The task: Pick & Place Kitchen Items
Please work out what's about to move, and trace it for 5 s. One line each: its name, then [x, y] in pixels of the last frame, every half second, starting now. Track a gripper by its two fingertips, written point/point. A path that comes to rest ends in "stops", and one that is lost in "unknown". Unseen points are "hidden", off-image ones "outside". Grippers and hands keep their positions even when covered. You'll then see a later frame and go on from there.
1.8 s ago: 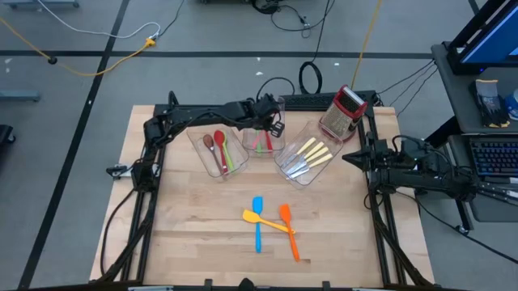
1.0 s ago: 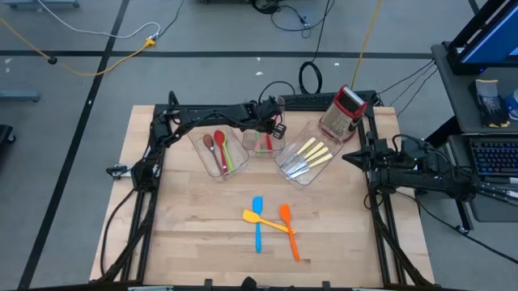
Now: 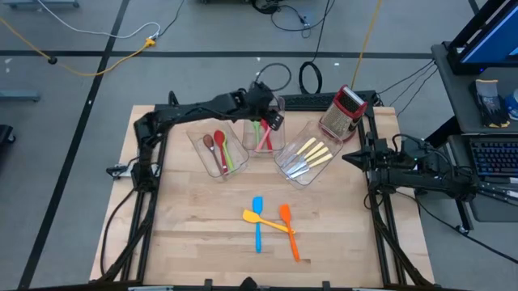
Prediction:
robot's left gripper: [268, 110]/[276, 116] [274, 138]/[282, 143] [274, 183]/[284, 186] [269, 208]/[280, 209] [265, 223]/[276, 220] [269, 226]/[279, 220] [269, 232]/[278, 225] [268, 226]/[277, 219] [267, 226]/[275, 219] [264, 226]/[273, 219] [265, 222]/[269, 219]

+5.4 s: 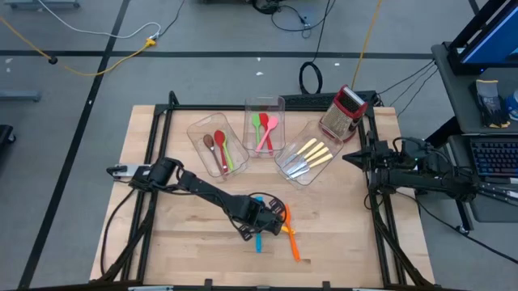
yellow spatula: [266, 222] [267, 221] [268, 220] [269, 220] [271, 219] [271, 218] [270, 205] [268, 177] [263, 138] [264, 112] [261, 105]
robot's left gripper: [266, 219]/[269, 216] [267, 215]/[268, 215] [267, 217]/[267, 217] [267, 217]/[267, 217] [270, 217]/[270, 217] [268, 216]/[269, 216] [269, 209]/[269, 208] [270, 182]/[270, 182] [263, 136]/[263, 136] [264, 113]/[264, 113] [260, 103]/[260, 103]

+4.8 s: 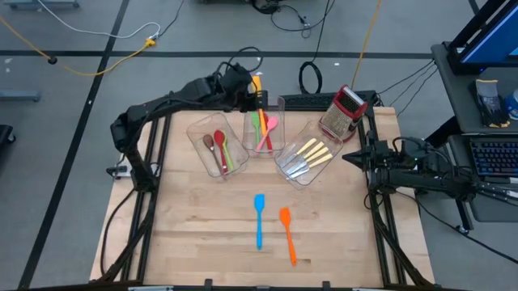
yellow spatula: [260, 103] [262, 107] [263, 112] [264, 119] [265, 126] [265, 129] stops
robot's left gripper: [260, 106]/[260, 106] [262, 108]/[262, 108] [264, 117]/[264, 117] [265, 125]/[265, 125] [264, 131]/[264, 131] [263, 132]/[265, 132] [262, 126]/[268, 125] [262, 110]/[268, 110] [259, 118]/[264, 122] [263, 154]/[269, 158] [264, 186]/[272, 188]

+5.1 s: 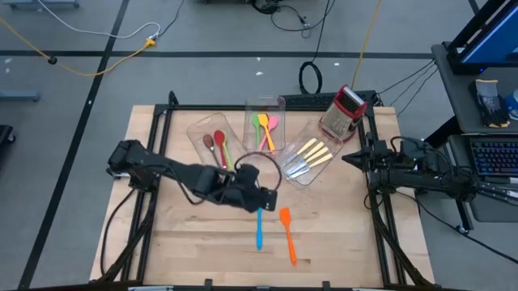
blue spatula: [259, 219] [259, 219] [259, 219] [259, 219] [259, 219] [259, 219] [257, 218] [254, 215] [254, 198] [256, 167] [262, 128]
robot's left gripper: [266, 192]/[273, 193] [265, 208]/[272, 210] [259, 212]/[267, 212] [255, 202]/[269, 205] [249, 200]/[268, 204] [248, 205]/[261, 208] [256, 207]/[257, 207] [257, 201]/[257, 201] [259, 183]/[260, 183] [260, 150]/[261, 150] [267, 112]/[267, 112]

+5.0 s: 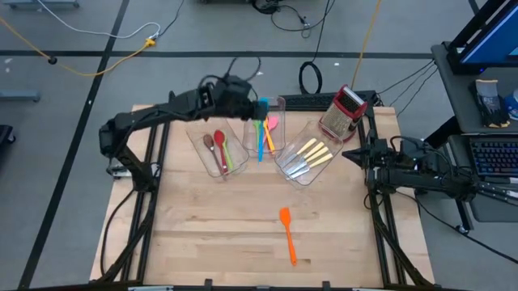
blue spatula: [262, 128] [261, 102] [265, 108] [266, 118] [266, 127] [266, 128] [267, 129] stops
robot's left gripper: [267, 112]/[267, 112] [263, 86]/[264, 86] [266, 94]/[266, 94] [268, 103]/[269, 103] [268, 113]/[268, 113] [268, 117]/[269, 117] [268, 117]/[270, 117] [269, 116]/[272, 116] [269, 112]/[277, 112] [270, 100]/[277, 102] [265, 116]/[269, 122]

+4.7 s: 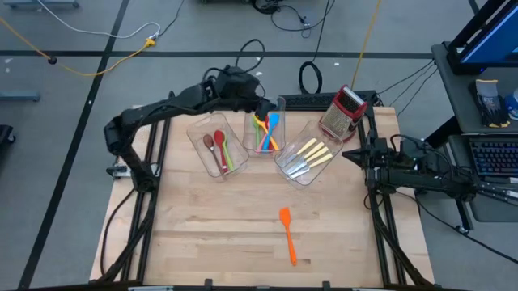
robot's left gripper: [269, 102]/[275, 106] [263, 129]/[268, 135] [266, 154]/[269, 162] [256, 162]/[258, 172] [227, 167]/[227, 177] [204, 173]/[202, 183] [196, 179]/[193, 188] [193, 180]/[189, 190] stops
robot's right gripper: [342, 154]/[342, 154] [340, 158]/[340, 158] [330, 163]/[330, 163] [325, 176]/[325, 175] [309, 182]/[309, 182] [295, 190]/[295, 189] [281, 204]/[281, 203] [279, 224]/[279, 223] [288, 230]/[288, 230] [293, 227]/[293, 226] [288, 228]/[295, 224]

